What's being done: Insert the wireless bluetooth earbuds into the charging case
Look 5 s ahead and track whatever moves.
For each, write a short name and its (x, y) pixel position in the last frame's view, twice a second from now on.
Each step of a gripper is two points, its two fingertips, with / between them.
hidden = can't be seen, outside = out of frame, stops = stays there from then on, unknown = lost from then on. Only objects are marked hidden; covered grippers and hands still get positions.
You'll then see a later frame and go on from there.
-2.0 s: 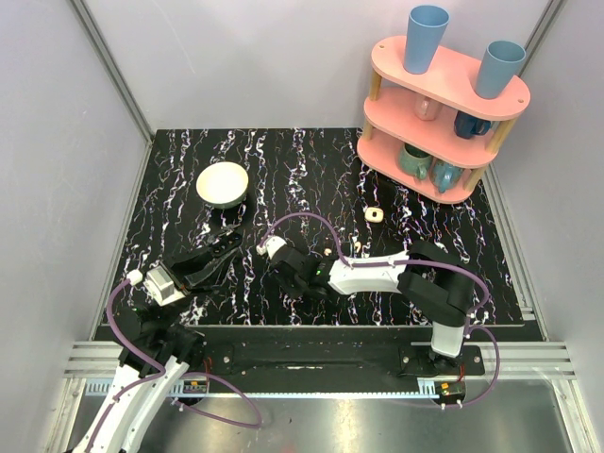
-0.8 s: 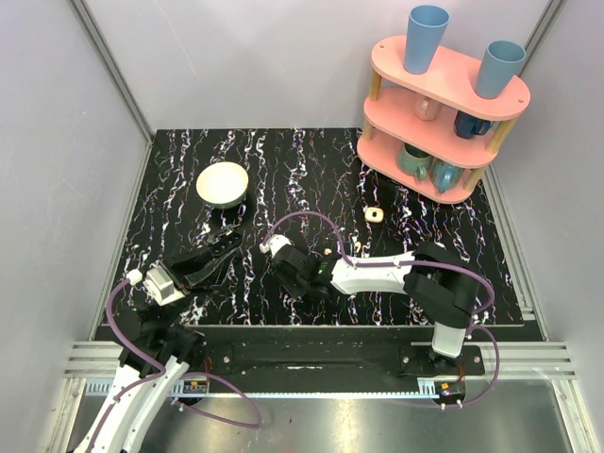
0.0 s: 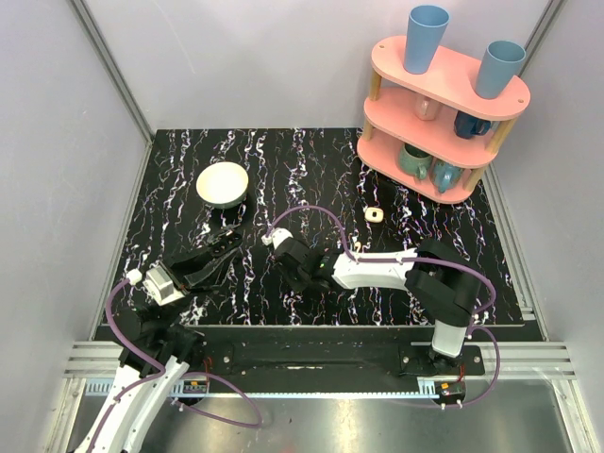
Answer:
black charging case: (225, 243) (225, 243) (227, 244) (238, 248) (252, 262) (256, 268) (256, 268) (255, 265) (255, 261) stops
left gripper: (227, 240)/(236, 251) (227, 240)/(236, 251) (230, 242)/(238, 253) (242, 248)/(247, 260) (259, 261)/(262, 274) (264, 267)/(264, 280) (265, 267)/(265, 280) (264, 264)/(265, 279) (263, 259)/(264, 274) (262, 259)/(263, 271) (260, 257)/(262, 269)
right gripper: (291, 286)/(296, 290) (290, 283)/(295, 287) (293, 265)/(297, 270) (299, 252)/(300, 255) (289, 267)/(290, 271) (276, 275)/(277, 279) (267, 272)/(268, 275) (261, 269)/(263, 273) (259, 265)/(261, 269) (265, 262)/(267, 265) (266, 233)/(266, 260)

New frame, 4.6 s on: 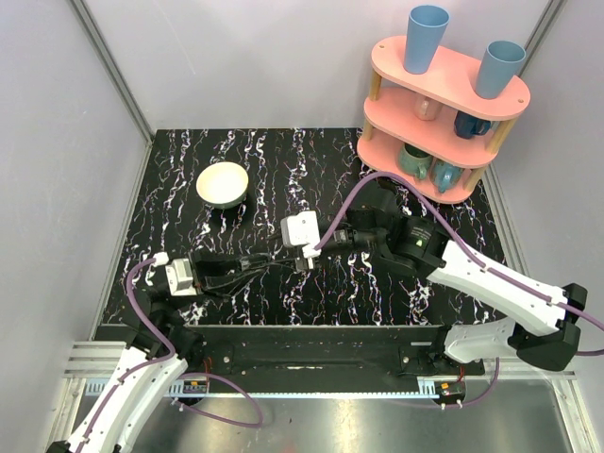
black charging case: (253, 261) (251, 259) (250, 257) (248, 255) (246, 253) (244, 250) (239, 247) (230, 243) (222, 240) stops
left gripper: (261, 259)/(263, 271) (259, 256)/(262, 268) (257, 254)/(260, 266) (255, 252)/(259, 264) (253, 250)/(257, 261) (251, 248)/(256, 259) (245, 244)/(251, 256) (234, 240)/(242, 251) (226, 237)/(235, 247) stops
right gripper: (268, 238)/(267, 263) (266, 232)/(265, 259) (264, 226)/(263, 255) (262, 221)/(262, 251) (260, 215)/(260, 247) (258, 209)/(258, 243) (258, 207)/(258, 237) (262, 209)/(260, 230) (259, 213)/(257, 227) (241, 222)/(241, 239) (235, 230)/(238, 249)

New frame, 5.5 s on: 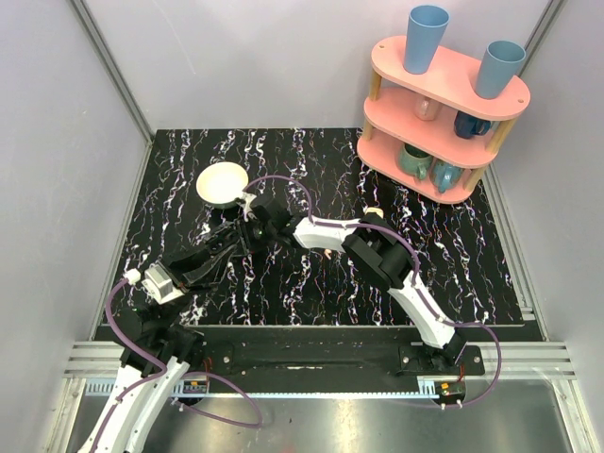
right gripper: (234, 233)/(237, 252) (234, 235)/(237, 253) (237, 238)/(240, 256) (264, 257)/(266, 269) (280, 269)/(280, 277) (251, 253)/(249, 261) (248, 254)/(247, 262) (260, 265)/(259, 271) (272, 276)/(272, 280) (286, 280)/(288, 284) (303, 282)/(307, 285)

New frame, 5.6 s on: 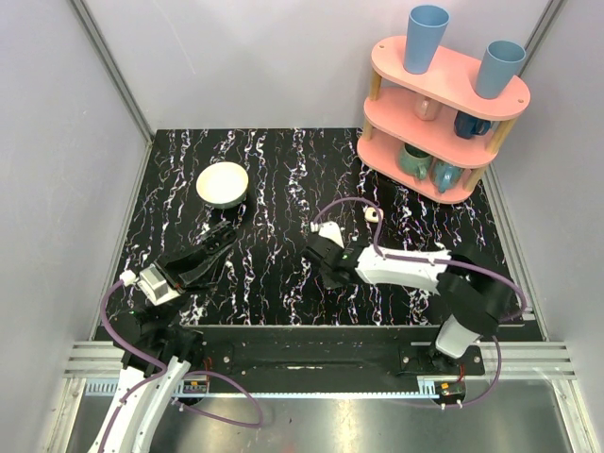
right gripper: (325, 284)/(330, 287) (311, 283)/(317, 286) (310, 280)/(316, 283) (321, 277)/(327, 279) (317, 274)/(323, 277) (318, 274)/(324, 277) (322, 275)/(327, 278) (323, 275)/(329, 278) (322, 274)/(328, 277) (323, 277)/(328, 279) (321, 284)/(326, 285)

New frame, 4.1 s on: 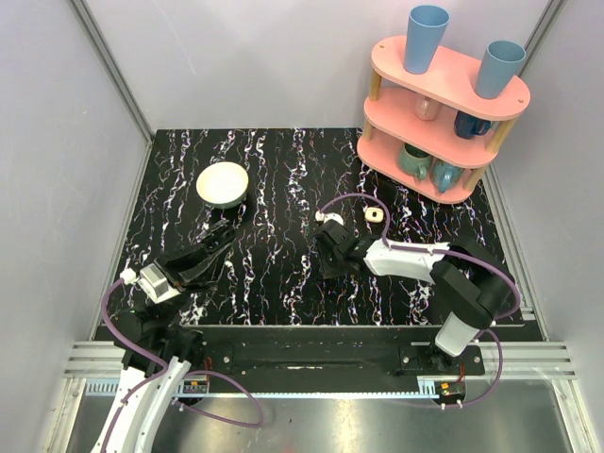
right gripper: (322, 276)/(327, 277) (323, 277)/(328, 279) (320, 286)/(326, 288) (317, 284)/(323, 286) (313, 283)/(320, 284) (310, 282)/(317, 282) (309, 284)/(316, 284) stops

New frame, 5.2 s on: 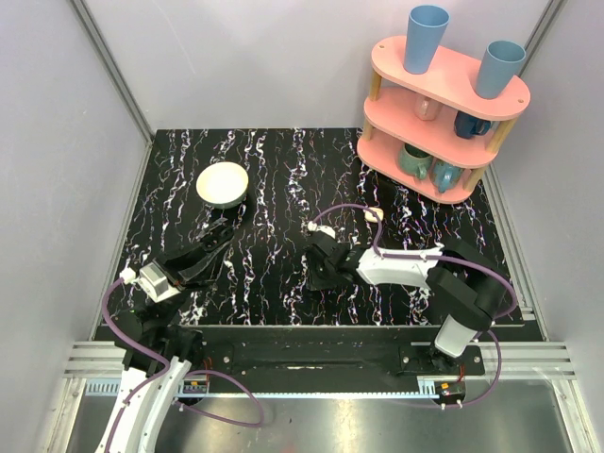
right gripper: (311, 288)/(317, 289) (313, 287)/(319, 288) (316, 285)/(321, 287) (317, 288)/(323, 289) (318, 291)/(323, 292) (318, 290)/(323, 291) (315, 277)/(320, 281) (321, 273)/(324, 278) (333, 277)/(336, 281) (340, 277)/(343, 281) (342, 273)/(345, 277)

